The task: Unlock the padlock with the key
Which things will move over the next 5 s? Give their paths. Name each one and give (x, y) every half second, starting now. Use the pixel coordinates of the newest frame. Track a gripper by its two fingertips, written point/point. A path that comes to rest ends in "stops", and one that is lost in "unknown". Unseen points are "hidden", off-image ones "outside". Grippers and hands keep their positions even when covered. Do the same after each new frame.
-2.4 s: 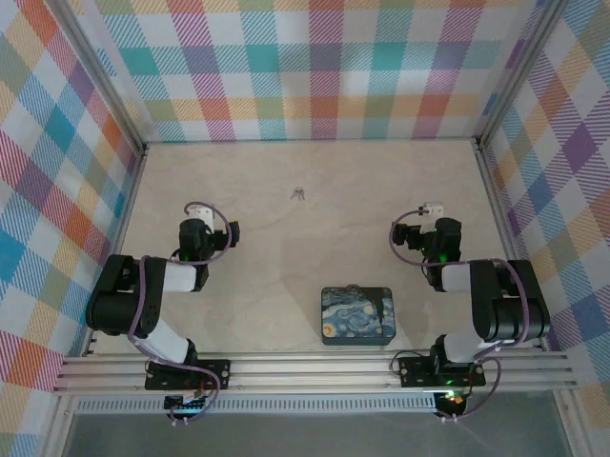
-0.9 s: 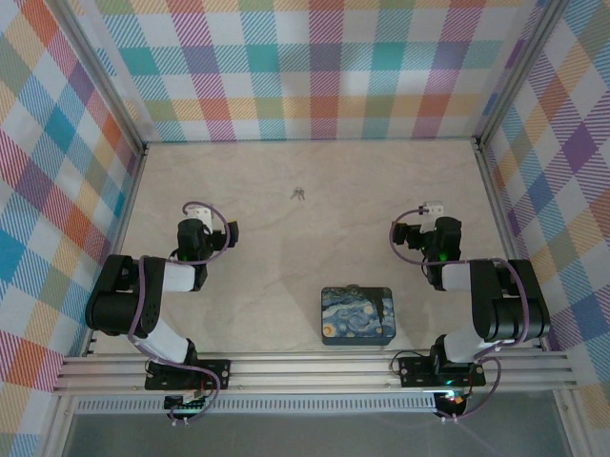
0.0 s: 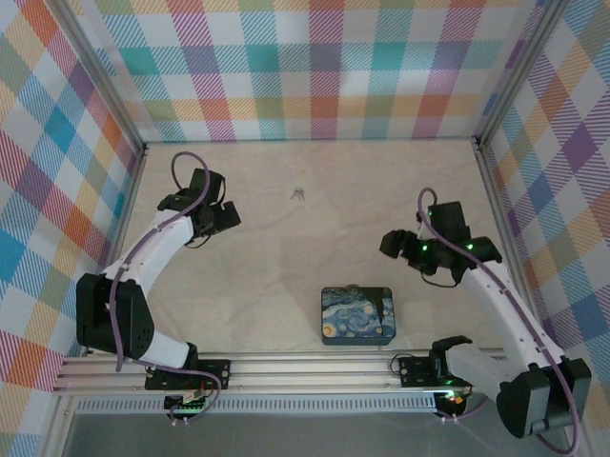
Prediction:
blue painted tin box: (357, 315) (357, 315) (349, 299) (331, 250) (331, 250) (338, 250) (336, 243) (336, 242) (335, 242) (337, 236) (337, 234)
small black padlock: (353, 287) (353, 287) (345, 271) hidden hidden hidden (315, 267) (315, 266) (315, 266) (329, 264) (333, 264)
robot's left gripper: (196, 232)/(228, 219) (203, 234)/(236, 223) (211, 231)/(244, 222) (236, 234)/(268, 230) (283, 229)/(308, 225) (312, 240)/(335, 239) (324, 258)/(348, 256) (293, 219)/(319, 218) (303, 225)/(324, 222) (307, 234)/(326, 230) (285, 202)/(303, 197)
robot's right gripper: (384, 247)/(406, 258) (380, 294)/(400, 304) (370, 283)/(383, 290) (344, 217)/(364, 223) (350, 257)/(371, 269) (342, 240)/(362, 254) (330, 199)/(344, 214) (366, 210)/(380, 222) (358, 246)/(367, 253) (359, 224)/(369, 231) (368, 217)/(383, 225)

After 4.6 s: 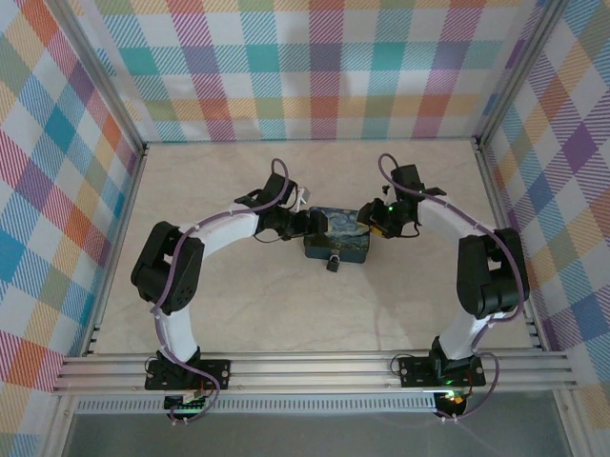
silver keys on a ring: (298, 193) (298, 193) (298, 193) (298, 193) hidden hidden hidden hidden hidden (287, 209) (294, 217)
robot's left gripper: (306, 233)/(326, 229) (288, 192)/(304, 188) (292, 191)/(303, 186) (294, 192)/(302, 189) (291, 196)/(294, 195) (280, 212)/(280, 212) (270, 217)/(281, 216) (282, 196)/(293, 197) (279, 204)/(286, 205) (284, 205)/(285, 205) (279, 207)/(279, 207)
robot's right gripper: (359, 222)/(370, 229) (367, 215)/(381, 222) (362, 211)/(374, 218) (356, 209)/(367, 216) (353, 213)/(364, 219) (348, 220)/(359, 227) (339, 228)/(352, 234) (342, 224)/(355, 230) (342, 224)/(355, 230) (342, 224)/(355, 230) (330, 235)/(341, 240)

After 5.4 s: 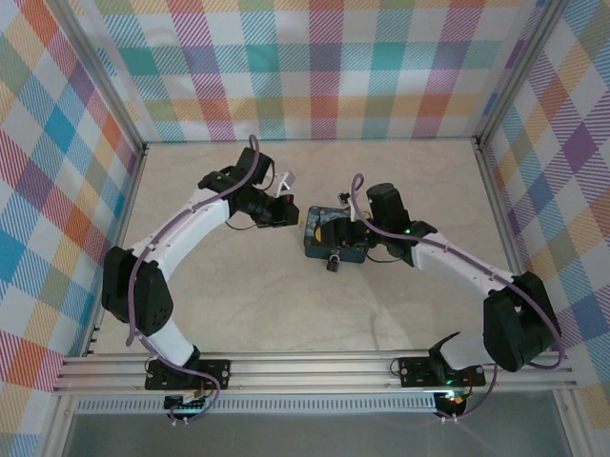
silver keys on a ring: (300, 223) (305, 224) (310, 225) (311, 223) (312, 223) (313, 223) (314, 226) (316, 230) stops
robot's left gripper: (299, 222)/(299, 222) (310, 228)/(310, 228) (310, 227)/(310, 227) (309, 226)/(309, 226) (311, 222)/(311, 222) (313, 223)/(313, 223) (313, 224)/(313, 224) (309, 229)/(318, 227) (292, 233)/(305, 229) (307, 238)/(311, 235) (312, 236)/(316, 233)
robot's right gripper: (317, 234)/(324, 234) (316, 234)/(323, 230) (315, 236)/(322, 230) (314, 234)/(320, 228) (314, 232)/(320, 225) (313, 228)/(319, 221) (313, 228)/(315, 226) (317, 237)/(317, 237) (318, 242)/(319, 242) (323, 232)/(323, 233) (320, 229)/(320, 230)

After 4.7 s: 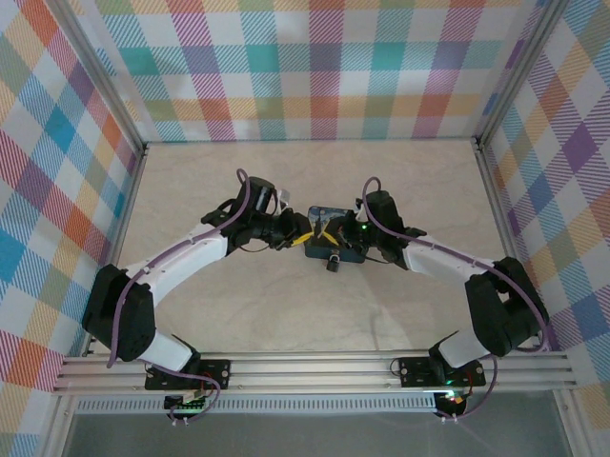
silver keys on a ring: (321, 230) (317, 227) (316, 228) (315, 228) (304, 239) (292, 250) (280, 261) stops
robot's left gripper: (309, 235)/(313, 232) (312, 237)/(315, 234) (309, 239)/(312, 236) (309, 239)/(311, 237) (308, 240)/(309, 239) (299, 239)/(300, 238) (279, 245)/(283, 244) (272, 263)/(284, 260) (278, 244)/(284, 244) (279, 251)/(283, 251) (281, 250)/(281, 250)
robot's right gripper: (323, 231)/(324, 232) (318, 228)/(319, 229) (316, 230)/(317, 231) (315, 231)/(315, 232) (313, 233)/(314, 234) (309, 237)/(313, 243) (318, 233)/(326, 237) (321, 239)/(329, 243) stops

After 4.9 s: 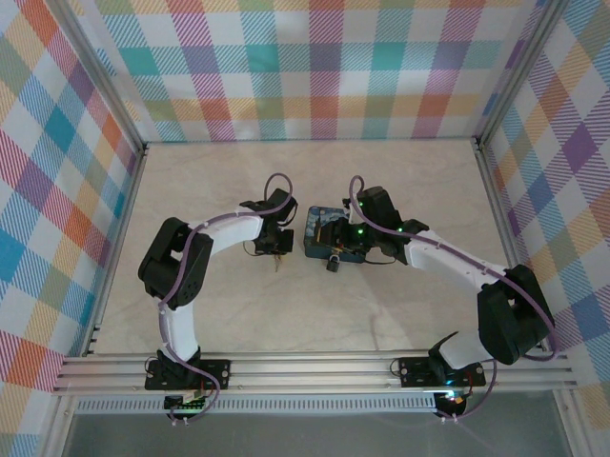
silver keys on a ring: (277, 263) (282, 250) (298, 238) (306, 233) (307, 232) (306, 234) (307, 241) (308, 240) (308, 237) stops
robot's left gripper: (281, 251)/(281, 251) (282, 237)/(282, 237) (298, 226)/(298, 226) (307, 221)/(307, 221) (308, 220)/(309, 220) (304, 220)/(309, 218) (299, 223)/(305, 221) (307, 231)/(312, 230) (313, 231)/(313, 231) (309, 229)/(309, 229) (302, 224)/(303, 224)
robot's right gripper: (318, 239)/(325, 242) (317, 242)/(324, 245) (305, 239)/(309, 238) (303, 235)/(308, 234) (306, 233)/(307, 233) (308, 234)/(308, 234) (310, 245)/(310, 245) (312, 242)/(312, 242) (313, 243)/(313, 243) (316, 242)/(319, 241) (311, 244)/(319, 234)

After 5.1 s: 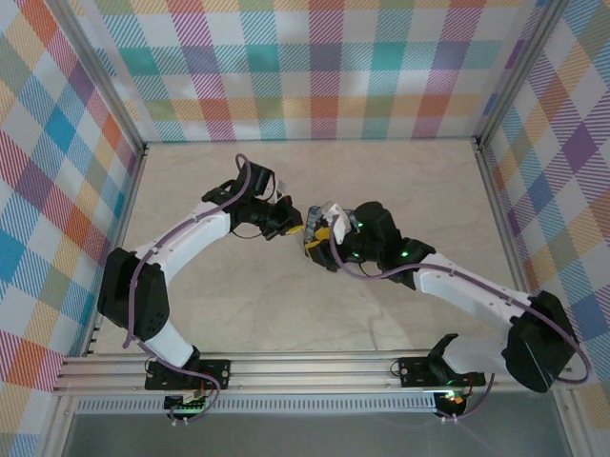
silver keys on a ring: (305, 233) (306, 230) (307, 228) (308, 229) (315, 236) (318, 237) (318, 238) (318, 239) (317, 238) (317, 234) (316, 229)
robot's left gripper: (303, 225)/(303, 225) (304, 222)/(304, 222) (304, 221)/(304, 221) (303, 221)/(303, 221) (293, 219)/(299, 215) (311, 219)/(316, 217) (316, 225)/(320, 224) (315, 229)/(318, 228) (317, 227)/(317, 227) (315, 220)/(315, 220) (315, 214)/(315, 214)
robot's right gripper: (308, 246)/(317, 235) (306, 241)/(316, 229) (306, 232)/(311, 226) (309, 231)/(309, 230) (319, 233)/(319, 233) (322, 238)/(322, 238) (320, 239)/(320, 239) (320, 238)/(320, 238) (320, 237)/(320, 236) (323, 227)/(327, 226) (322, 215)/(325, 217)

